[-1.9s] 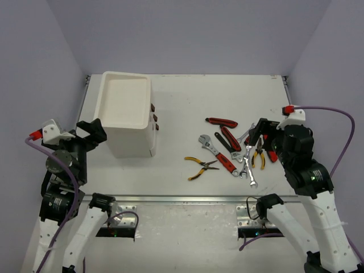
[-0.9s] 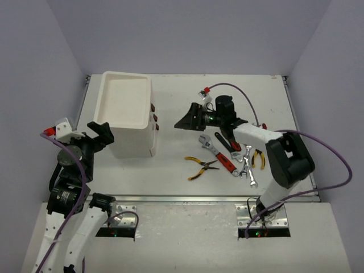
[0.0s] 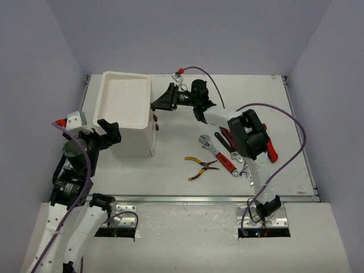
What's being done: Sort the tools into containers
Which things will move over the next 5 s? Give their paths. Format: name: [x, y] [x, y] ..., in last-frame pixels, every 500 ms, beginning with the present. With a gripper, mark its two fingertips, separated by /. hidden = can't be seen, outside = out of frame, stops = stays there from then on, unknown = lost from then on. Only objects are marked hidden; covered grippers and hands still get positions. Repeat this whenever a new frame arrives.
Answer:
white drawer with brown handle: [140, 108] [147, 109] [154, 109] [156, 109] stops
red and black utility knife: [230, 138] [230, 138] [230, 138] [230, 138] [230, 138] [230, 138] [230, 138] [230, 137] [204, 108] [165, 99] [159, 112]
robot's right gripper: [151, 105]/[152, 107] [153, 107]/[153, 107] [176, 108]/[176, 108] [185, 107]/[190, 111] [214, 122]/[228, 121] [227, 141]/[238, 138] [228, 141]/[235, 139] [229, 140]/[234, 139] [200, 109]/[204, 109] [159, 99]/[162, 101] [157, 87]/[168, 92]

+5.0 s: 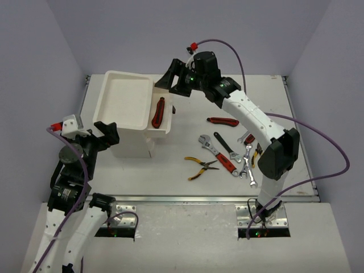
red and black utility knife: [223, 122] [223, 122] [223, 122] [226, 121] [203, 94] [175, 96] [161, 111] [165, 114] stops
robot's right gripper: [157, 84]/[170, 89] [208, 105]/[224, 98] [218, 127]/[228, 117] [225, 123]/[228, 120] [209, 93]/[213, 94] [159, 99]/[161, 101] [157, 92]/[171, 98] [241, 109]/[259, 117] [258, 132]/[266, 139] [254, 132]/[261, 138] [253, 133]/[256, 136]

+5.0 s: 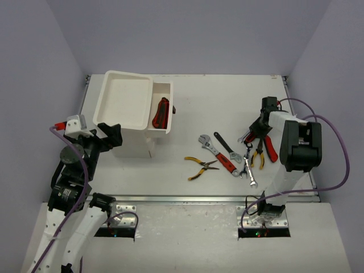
red and black utility knife: [255, 133] [249, 114] [176, 106] [156, 111] stops
red and black utility knife: [270, 148] [270, 148] [270, 148] hidden hidden [270, 148] [271, 147] [268, 145] [268, 129] [189, 105] [165, 108]
robot's left gripper: [97, 128]/[119, 125] [97, 128]/[120, 125] [97, 128]/[120, 125] [97, 128]/[120, 125] [96, 129]/[118, 125] [100, 128]/[122, 126] [105, 132]/[127, 130] [104, 132]/[126, 130] [104, 132]/[126, 130] [108, 131]/[130, 130] [111, 132]/[133, 131]
robot's right gripper: [253, 133]/[256, 136] [248, 112]/[252, 115] [174, 104]/[177, 105] [152, 94]/[166, 101] [223, 97]/[244, 97] [262, 135]/[278, 138] [264, 145]/[277, 147] [265, 144]/[269, 144] [273, 123]/[277, 125] [182, 98]/[185, 99] [159, 93]/[164, 95]

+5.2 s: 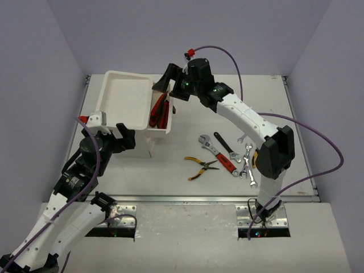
white drawer cabinet: [126, 113] [126, 113] [125, 113] [120, 114] [118, 115] stops
white drawer with brown handle: [159, 109] [159, 109] [157, 109] [151, 108] [146, 109] [136, 109] [132, 109] stops
white drawer with brown handle: [142, 119] [142, 119] [141, 119] [137, 119] [136, 119] [136, 119] [135, 120] [134, 120] [134, 120] [135, 120] [140, 120]
red and black utility knife: [161, 114] [158, 114] [155, 114] [149, 113] [148, 113] hidden hidden hidden hidden hidden hidden
red and black utility knife: [165, 114] [166, 115] [164, 114] [159, 113] [155, 114] hidden hidden hidden hidden hidden hidden
red and black utility knife: [156, 113] [156, 113] [154, 112] [149, 112] [147, 113] hidden hidden hidden hidden hidden hidden
red and black utility knife: [158, 109] [159, 109] [157, 108] [151, 107] [149, 107] hidden hidden hidden hidden hidden hidden
robot's left gripper: [112, 132]/[134, 131] [110, 132]/[132, 130] [111, 132]/[133, 131] [111, 132]/[133, 131] [110, 131]/[132, 131] [104, 132]/[127, 129] [100, 132]/[122, 129] [100, 132]/[122, 128] [100, 132]/[123, 129] [102, 132]/[124, 129] [103, 132]/[126, 129]
robot's right gripper: [154, 87]/[169, 93] [185, 94]/[185, 94] [173, 107]/[173, 107] [164, 104]/[164, 104] [162, 113]/[162, 113] [149, 110]/[149, 110] [144, 116]/[144, 116] [147, 125]/[151, 126] [149, 119]/[152, 120] [145, 121]/[146, 122] [152, 121]/[152, 121]

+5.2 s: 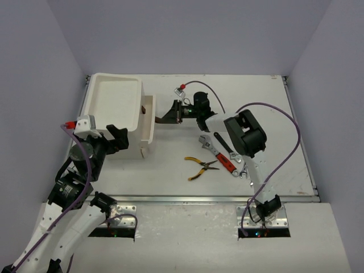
white drawer with brown handle: [142, 121] [151, 121] [155, 121] stops
silver open-end wrench: [250, 172] [250, 172] [250, 172] [250, 172] [250, 172] [251, 172] [250, 171] [252, 167] [251, 149] [199, 125] [159, 118]
robot's right gripper: [159, 121]/[159, 121] [174, 121]/[174, 122] [194, 111]/[204, 114] [230, 131]/[249, 132] [243, 163]/[251, 162] [247, 167]/[251, 167] [249, 168]/[250, 168] [252, 162]/[253, 162] [253, 147]/[254, 147] [200, 121]/[201, 121] [154, 105]/[155, 105]

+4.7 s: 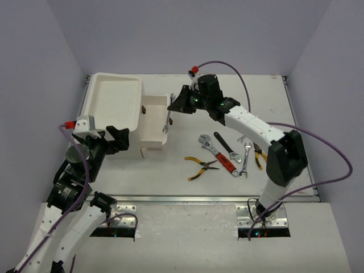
silver open-end wrench: [169, 114] [156, 121] [162, 126] stops
silver open-end wrench: [246, 161] [246, 161] [246, 161] [246, 161] [246, 161] [246, 161] [246, 161] [247, 161] [247, 161] [244, 154] [219, 132]
robot's right gripper: [169, 108]/[170, 109] [149, 105]/[163, 109] [232, 125]/[251, 129] [244, 152]/[253, 154] [242, 156]/[247, 158] [241, 157]/[246, 159] [245, 157]/[251, 158] [246, 159]/[249, 160] [246, 160]/[247, 160] [246, 152]/[247, 152] [202, 122]/[203, 123]

